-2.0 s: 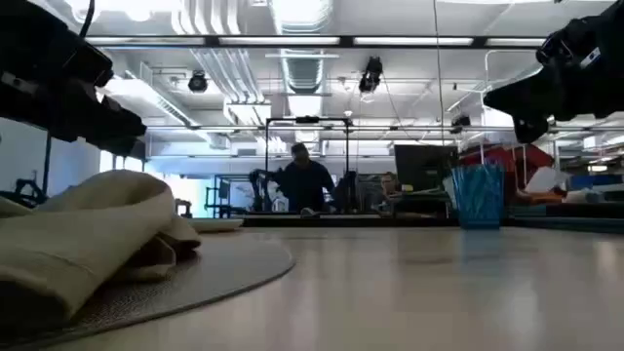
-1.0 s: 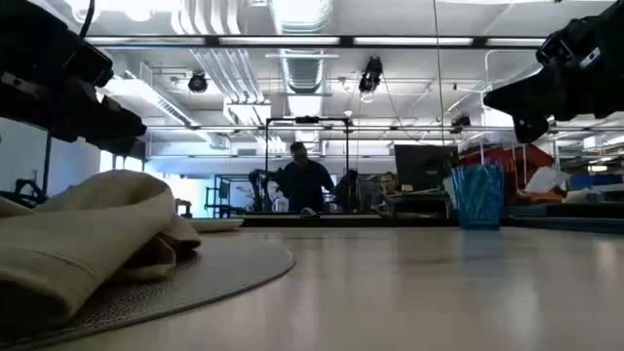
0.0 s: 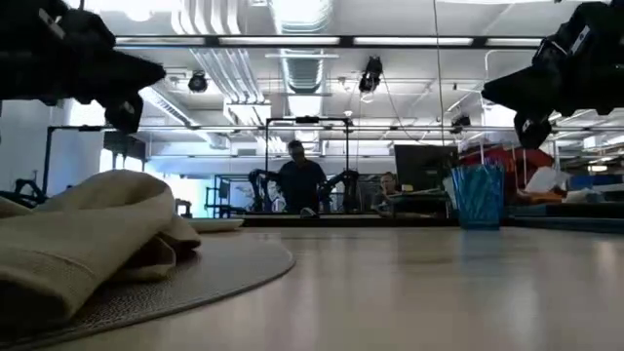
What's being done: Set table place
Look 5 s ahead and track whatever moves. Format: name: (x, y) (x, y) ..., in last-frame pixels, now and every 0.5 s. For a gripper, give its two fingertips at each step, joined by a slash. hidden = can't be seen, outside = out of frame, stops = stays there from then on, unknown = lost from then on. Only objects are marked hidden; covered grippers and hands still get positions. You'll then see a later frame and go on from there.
beige cloth napkin: (82, 244) (82, 244) (82, 247) (93, 243) (90, 220) (44, 200) (44, 177) (83, 203) (237, 204) (267, 203) (267, 207)
round grey placemat: (112, 281) (112, 281) (112, 281) (120, 284) (125, 287) (125, 287) (125, 287) (171, 288) (300, 260) (323, 256) (322, 256)
left gripper: (165, 73)/(162, 69) (124, 110)/(150, 92) (122, 176)/(151, 159) (166, 205)/(179, 199) (135, 139)/(143, 135) (8, 51)/(18, 47) (19, 41)/(34, 37) (74, 46)/(84, 41) (145, 67)/(153, 63) (231, 109)/(231, 94) (243, 185)/(255, 176)
right gripper: (482, 92)/(484, 96) (480, 115)/(482, 119) (478, 145)/(468, 144) (480, 160)/(459, 156) (433, 153)/(419, 154) (338, 147)/(343, 151) (243, 227)/(253, 235) (311, 242)/(316, 241) (413, 236)/(417, 235) (416, 133)/(421, 133) (422, 124)/(427, 125)

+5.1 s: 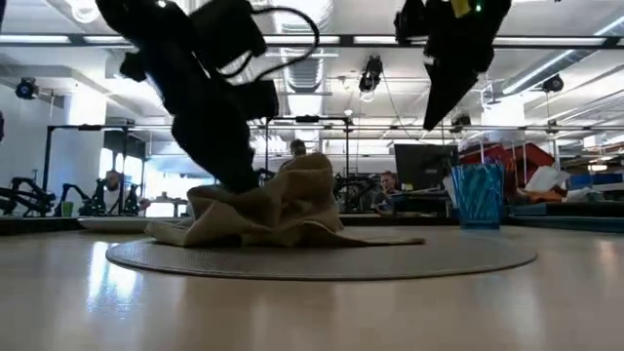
beige cloth napkin: (267, 209) (218, 207) (42, 215) (41, 170) (64, 213) (28, 240) (9, 239) (12, 220) stops
white plate: (161, 224) (161, 224) (161, 224) (161, 224) (161, 224) (161, 224) (161, 224) (161, 224) (161, 224) (161, 224) (217, 201)
left gripper: (242, 202)/(257, 195) (220, 179)/(227, 175) outside outside (29, 188)/(65, 179) (0, 224)/(21, 217) (0, 210)/(0, 204) (0, 185)/(0, 177) (119, 199)/(123, 195) (142, 233)/(145, 222) (180, 193)/(184, 183)
right gripper: (424, 128)/(429, 130) (396, 154)/(401, 156) (396, 167)/(400, 169) (394, 165)/(398, 167) (390, 162)/(395, 165) (388, 161)/(393, 164) (388, 162)/(393, 165) (388, 163)/(393, 166) (379, 153)/(384, 156) (397, 164)/(402, 166) (404, 170)/(409, 172)

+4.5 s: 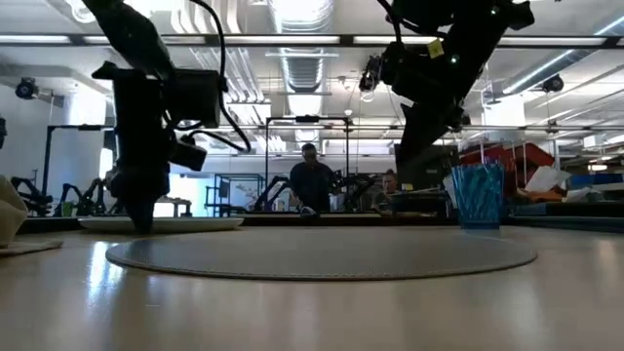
round grey placemat: (322, 256) (322, 256) (322, 256) (321, 255) (321, 253) (321, 253) (317, 253) (317, 246) (323, 236) (315, 234) (314, 233)
white plate: (161, 224) (217, 201) (273, 177) (313, 176) (329, 208) (323, 229) (318, 233) (315, 225) (315, 216) (312, 223) (311, 224)
left gripper: (142, 233)/(145, 222) (180, 193)/(184, 183) (218, 153)/(223, 144) (238, 140)/(247, 134) (231, 170)/(249, 170) (172, 190)/(195, 183) (172, 219)/(185, 216) (191, 234)/(199, 231) (214, 227)/(220, 225) (225, 228)/(229, 226) (181, 205)/(186, 203)
right gripper: (397, 164)/(402, 166) (404, 170)/(409, 172) (412, 176)/(417, 178) (415, 181)/(420, 182) (412, 183)/(417, 185) (434, 188)/(440, 190) (463, 218)/(469, 219) (455, 233)/(461, 232) (434, 225)/(440, 224) (423, 229)/(428, 228) (388, 201)/(394, 202)

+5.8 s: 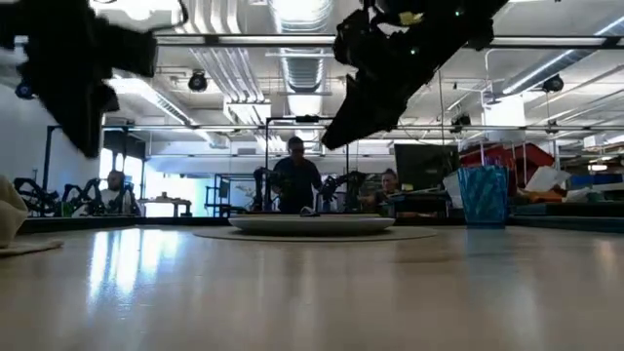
beige cloth napkin: (12, 220) (13, 225) (32, 225) (123, 205) (175, 194) (164, 196) (157, 196) (187, 171) (241, 130) (286, 117) (300, 111)
left gripper: (90, 158)/(97, 156) (63, 207)/(79, 205) (59, 225)/(81, 223) (151, 119)/(163, 116) (205, 54)/(212, 51) (205, 49)/(212, 46) (200, 48)/(207, 45) (186, 30)/(192, 29) (175, 0)/(182, 0) outside outside
right gripper: (323, 142)/(331, 149) (324, 157)/(334, 164) (329, 168)/(340, 175) (346, 164)/(357, 170) (325, 163)/(333, 174) (244, 175)/(264, 198) (203, 212)/(233, 231) (270, 184)/(279, 189) (342, 91)/(351, 96) outside outside

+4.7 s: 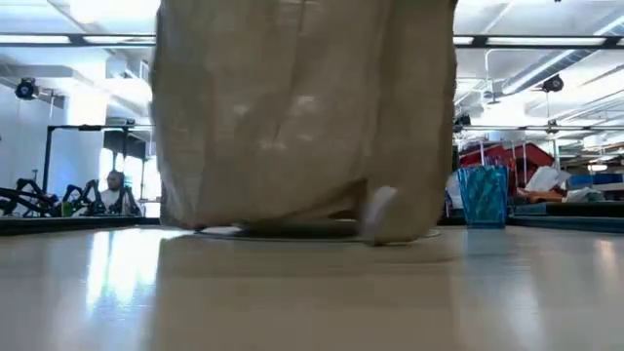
beige cloth napkin: (304, 112) (298, 111) (292, 109) (298, 110) (307, 112) (312, 131) (310, 144) (297, 154) (303, 181) (308, 208) (314, 231)
right gripper: outside outside outside outside outside outside outside (495, 55)/(500, 51) (493, 71)/(499, 69) (490, 87)/(497, 88) (484, 102)/(493, 105)

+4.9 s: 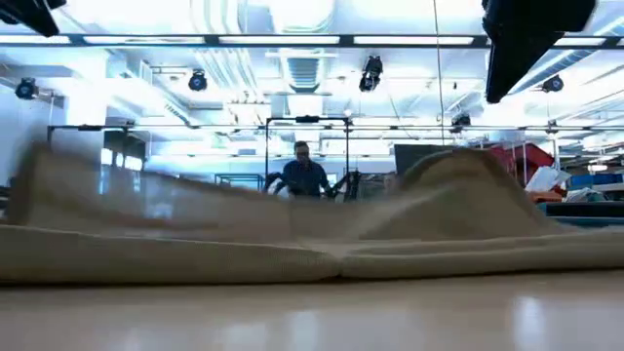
beige cloth napkin: (312, 229) (320, 236) (327, 242) (324, 244) (313, 251) (318, 253) (321, 250) (325, 247) (335, 237) (356, 216) (322, 255)
left gripper: (49, 36)/(59, 31) (51, 95)/(73, 92) (62, 171)/(88, 165) (45, 225)/(60, 218) (8, 170)/(12, 164) (38, 136)/(55, 128) (25, 181)/(40, 175) (13, 226)/(25, 221) (5, 253)/(16, 249) (7, 253)/(18, 249) (16, 253)/(27, 248)
right gripper: (488, 100)/(496, 102) (467, 111)/(479, 114) (441, 127)/(457, 132) (426, 199)/(437, 204) (501, 208)/(511, 211) (545, 166)/(555, 170) (504, 148)/(513, 151) (464, 131)/(472, 132) (409, 97)/(416, 98) (331, 41)/(341, 42) (396, 77)/(404, 83)

